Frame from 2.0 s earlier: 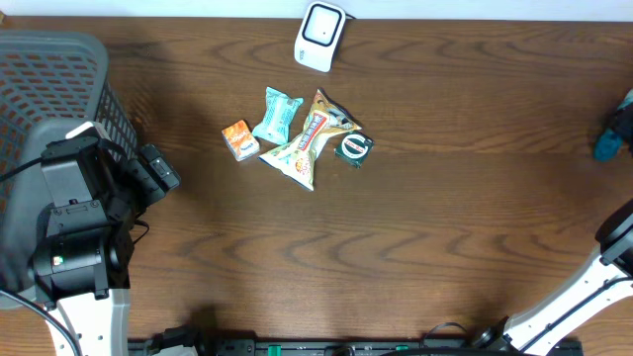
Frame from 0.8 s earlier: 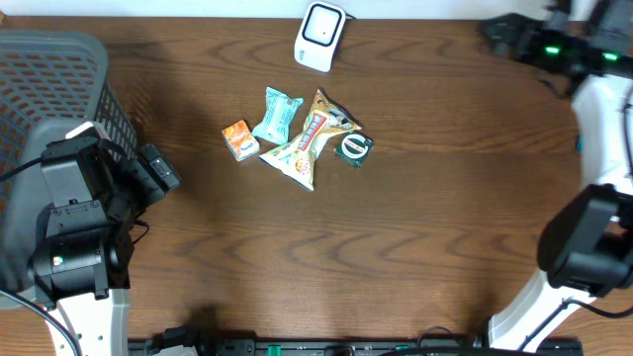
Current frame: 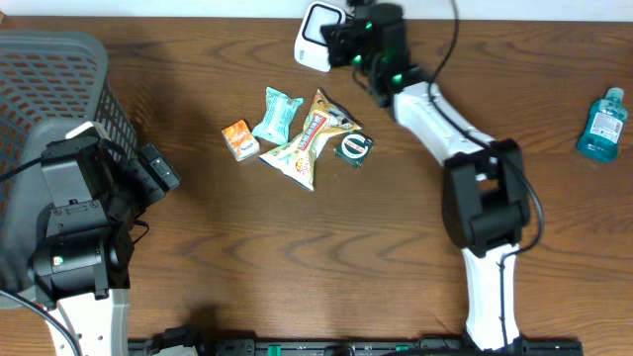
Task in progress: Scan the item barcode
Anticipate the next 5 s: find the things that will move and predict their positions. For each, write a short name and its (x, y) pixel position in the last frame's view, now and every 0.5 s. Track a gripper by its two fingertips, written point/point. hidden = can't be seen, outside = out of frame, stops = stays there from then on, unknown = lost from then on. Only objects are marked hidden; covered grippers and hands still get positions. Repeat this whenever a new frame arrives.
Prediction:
robot's right gripper: (319, 33)/(323, 33) (318, 54)/(318, 54) (321, 60)/(321, 60) (323, 58)/(323, 58) (327, 61)/(327, 61) (335, 60)/(335, 60) (357, 63)/(357, 63) (334, 57)/(334, 57) (328, 55)/(328, 55) (331, 57)/(331, 57) (333, 61)/(333, 61)

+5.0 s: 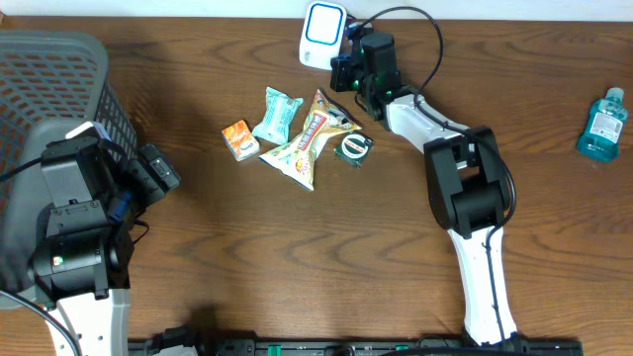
small dark green box with round white label: (354, 148) (354, 148) (354, 148) (354, 148) (354, 148) (354, 148) (354, 148) (354, 148) (365, 150) (383, 152) (400, 153)
robot's right gripper: (333, 61)/(333, 61) (352, 55)/(352, 55) (391, 74)/(399, 75) (376, 111)/(414, 112) (354, 131)/(381, 129) (351, 132)/(390, 124) (348, 142)/(384, 120) (335, 161)/(363, 134) (347, 164)/(365, 147) (383, 181)/(406, 162) (408, 159)/(442, 147)

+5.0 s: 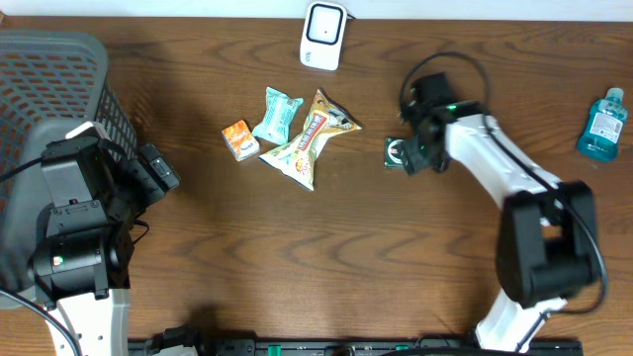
robot's right gripper: (408, 159)/(442, 147) (390, 136)/(425, 148) (388, 127)/(419, 161) (393, 126)/(408, 170) (398, 126)/(403, 169) (397, 124)/(401, 166) (408, 134)/(416, 169) (417, 139)/(430, 172) (404, 126)/(413, 160) (391, 140)/(401, 175) (388, 141)/(399, 180)

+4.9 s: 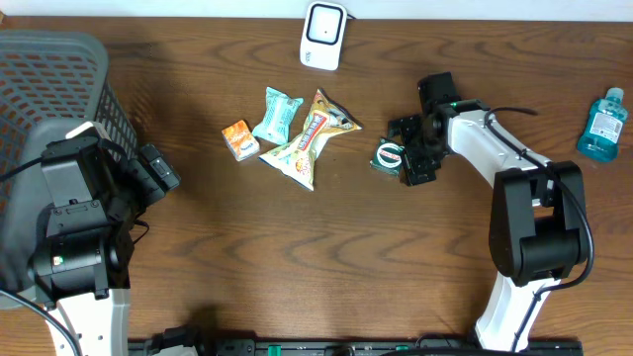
small dark green box with round white label: (389, 157) (387, 162) (386, 167) (382, 161) (372, 149) (353, 135) (346, 135) (354, 147) (374, 155) (394, 163) (398, 164)
robot's right gripper: (390, 140)/(401, 179) (382, 142)/(392, 183) (386, 155)/(391, 181) (382, 152)/(389, 175) (373, 140)/(387, 157) (343, 125)/(353, 128) (338, 130)/(341, 126) (349, 145)/(361, 147) (384, 154)/(412, 160) (393, 164)/(429, 170) (382, 170)/(420, 170)

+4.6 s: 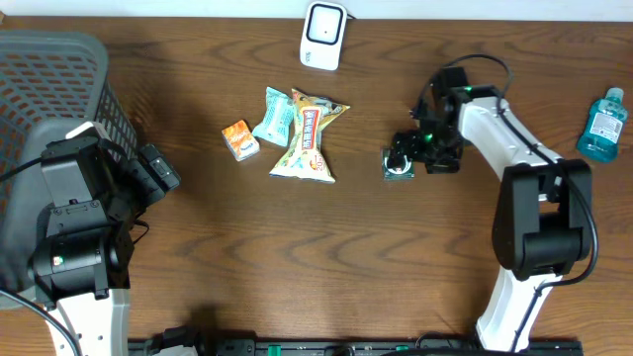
small dark green box with round white label: (398, 164) (398, 164) (398, 164) (398, 164) (398, 164) (399, 165) (401, 164) (405, 159) (409, 154) stops
robot's right gripper: (389, 165)/(425, 170) (382, 171)/(419, 170) (381, 171)/(416, 169) (381, 173)/(415, 171) (382, 172)/(419, 170) (383, 169)/(418, 166) (388, 173)/(406, 172) (388, 158)/(405, 157) (386, 159)/(422, 156) (390, 166)/(425, 163) (393, 168)/(419, 165)

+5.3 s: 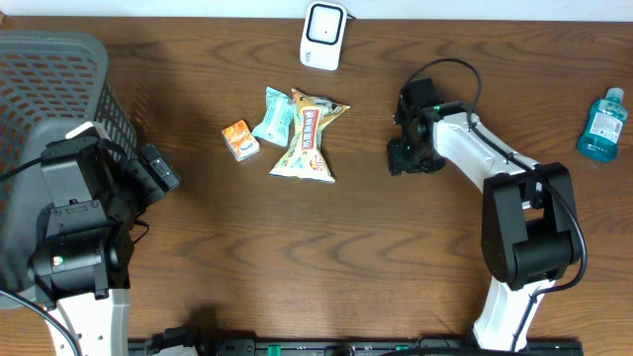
small dark green box with round white label: (410, 157) (387, 151) (367, 143) (349, 135) (331, 127) (354, 136) (385, 139) (397, 144) (397, 156) stops
robot's right gripper: (392, 167)/(415, 166) (380, 166)/(403, 165) (342, 152)/(354, 149) (334, 148)/(337, 142) (333, 148)/(336, 142) (343, 152)/(355, 148) (389, 159)/(411, 155) (387, 162)/(412, 156) (385, 168)/(416, 163) (403, 137)/(429, 138) (393, 134)/(427, 153)

